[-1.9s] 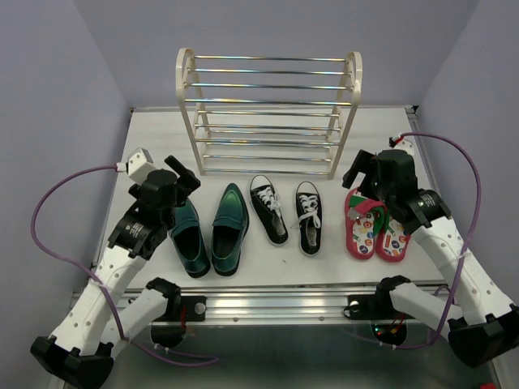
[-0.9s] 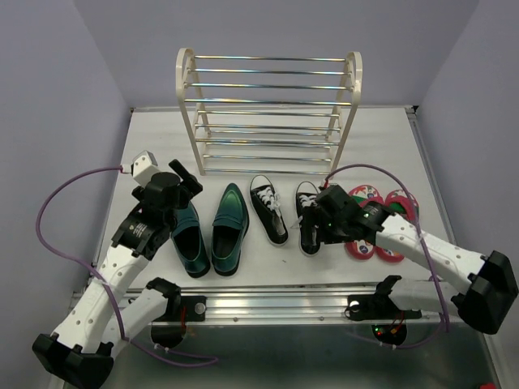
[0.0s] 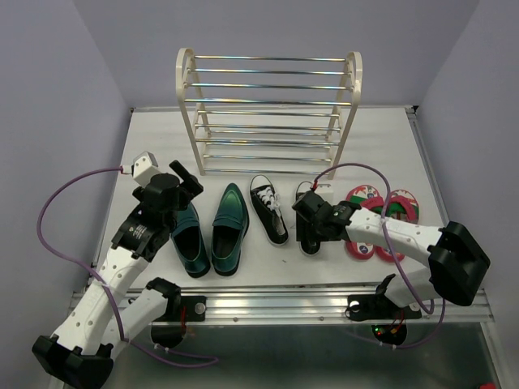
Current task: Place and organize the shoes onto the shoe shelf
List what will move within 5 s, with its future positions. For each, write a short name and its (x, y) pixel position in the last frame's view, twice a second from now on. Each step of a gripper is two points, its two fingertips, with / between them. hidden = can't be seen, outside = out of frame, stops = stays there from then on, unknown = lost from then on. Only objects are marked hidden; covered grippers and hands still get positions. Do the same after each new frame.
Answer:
black canvas sneaker: (308, 219) (309, 218) (311, 216) (311, 206) (310, 195) (309, 183) (308, 172) (308, 162) (310, 150) (309, 146) (309, 145)
robot's left gripper: (170, 194)/(194, 177) (170, 194)/(194, 178) (169, 194)/(194, 177) (168, 192)/(193, 175) (171, 154)/(197, 142) (178, 123)/(204, 118) (181, 116)/(199, 114) (185, 113)/(195, 112) stops
robot's right gripper: (301, 236)/(325, 235) (305, 237)/(319, 236) (315, 231)/(315, 231) (318, 218)/(318, 218) (313, 213)/(313, 213) (318, 204)/(318, 204) (314, 190)/(314, 190) (310, 179)/(310, 179) (312, 166)/(312, 166) (313, 162)/(313, 162) (299, 153)/(324, 152)

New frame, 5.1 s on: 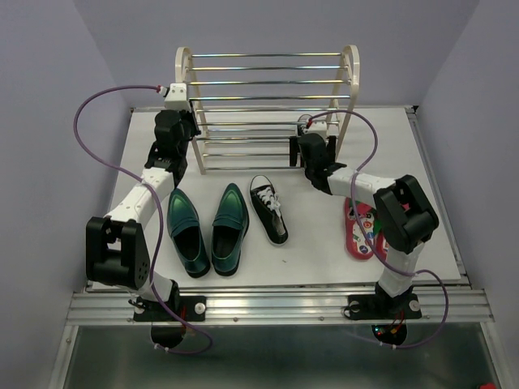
black canvas sneaker: (268, 210) (268, 210) (268, 210) (268, 210) (269, 210) (270, 208) (274, 195) (279, 179) (279, 168) (277, 159) (274, 151)
robot's right gripper: (298, 153)/(324, 152) (298, 153)/(324, 152) (269, 209)/(293, 199) (265, 225)/(287, 214) (272, 228)/(281, 223) (280, 221)/(280, 221) (281, 205)/(281, 205) (293, 184)/(293, 184) (296, 177)/(296, 177) (292, 165)/(292, 165) (287, 160)/(287, 160)

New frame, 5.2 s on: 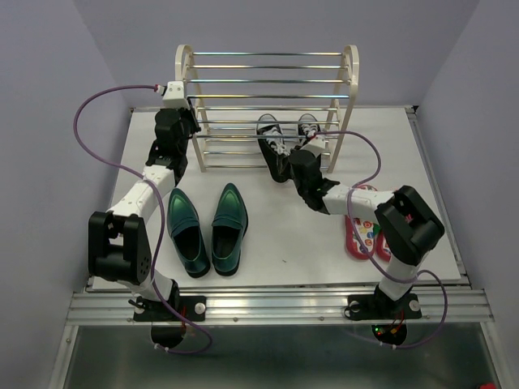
robot's left gripper: (189, 110)/(194, 109) (189, 110)/(194, 109) (189, 109)/(194, 108) (189, 108)/(195, 108) (189, 108)/(194, 107) (188, 108)/(194, 107) (183, 126)/(208, 120) (173, 124)/(200, 117) (170, 133)/(197, 127) (167, 136)/(194, 129) (166, 136)/(194, 130)
robot's right gripper: (285, 158)/(285, 158) (280, 153)/(281, 153) (277, 151)/(277, 151) (271, 141)/(279, 146) (263, 142)/(286, 151) (286, 167)/(312, 172) (335, 187)/(362, 198) (385, 216)/(410, 237) (385, 235)/(410, 254) (375, 238)/(400, 255) (374, 238)/(399, 254)

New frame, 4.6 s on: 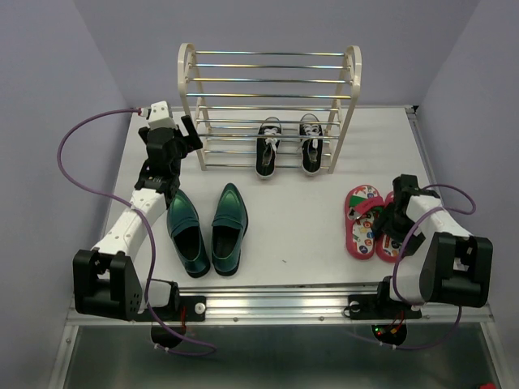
pink patterned sandal: (397, 225) (397, 225) (398, 225) (400, 222) (400, 217) (402, 209) (408, 200) (407, 201) stops
robot's right gripper: (376, 238)/(400, 255) (373, 239)/(399, 254) (372, 239)/(397, 253) (374, 239)/(399, 254) (378, 225)/(400, 241) (378, 226)/(400, 241) (392, 202)/(414, 218) (383, 212)/(404, 227) (382, 215)/(402, 230) (384, 214)/(406, 231) (385, 212)/(407, 228)

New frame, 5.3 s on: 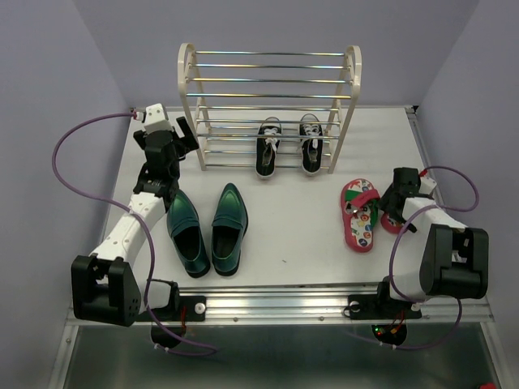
pink patterned sandal: (408, 203) (410, 200) (411, 197) (404, 187) (401, 162) (372, 129) (331, 139) (299, 158) (307, 145) (309, 123) (311, 104)
robot's left gripper: (160, 139)/(188, 130) (160, 139)/(188, 130) (159, 139)/(187, 130) (160, 138)/(187, 130) (160, 136)/(187, 128) (159, 134)/(187, 125) (158, 132)/(187, 124) (163, 123)/(192, 117) (170, 115)/(198, 111) (175, 110)/(203, 107) (178, 108)/(206, 106)
robot's right gripper: (387, 209)/(410, 225) (389, 206)/(412, 221) (393, 204)/(409, 215) (392, 190)/(412, 202) (384, 171)/(407, 182) (362, 150)/(384, 147) (317, 175)/(334, 167) (297, 178)/(319, 170) (304, 163)/(329, 159) (297, 147)/(322, 146) (298, 126)/(323, 128)

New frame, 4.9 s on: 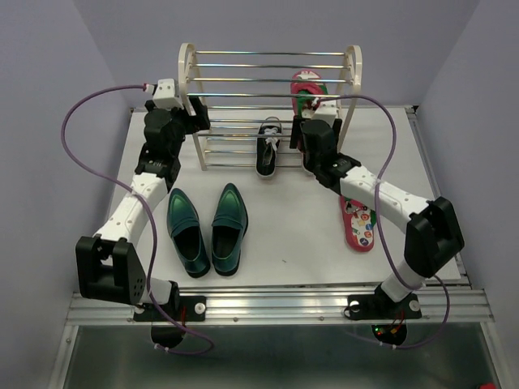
pink patterned sandal: (311, 106) (311, 94) (311, 94) (310, 100) (310, 105) stops
pink patterned sandal: (359, 214) (359, 214) (359, 214) (359, 214) (359, 214) (359, 214) (359, 214) (359, 214) (358, 212) (326, 211) (305, 215)
robot's left gripper: (177, 108)/(205, 106) (178, 109)/(206, 107) (176, 108)/(204, 106) (176, 108)/(204, 105) (173, 106)/(201, 102) (170, 112)/(198, 106) (209, 141)/(237, 138) (238, 167)/(265, 169) (239, 169)/(266, 171) (245, 173)/(272, 176) (258, 186)/(284, 188)
robot's right gripper: (298, 130)/(323, 132) (297, 117)/(323, 120) (299, 115)/(323, 117) (299, 113)/(324, 117) (299, 112)/(327, 117) (299, 116)/(328, 117) (337, 165)/(366, 173) (364, 189)/(390, 203) (362, 201)/(363, 201) (332, 200)/(332, 201) (311, 202)/(314, 205)

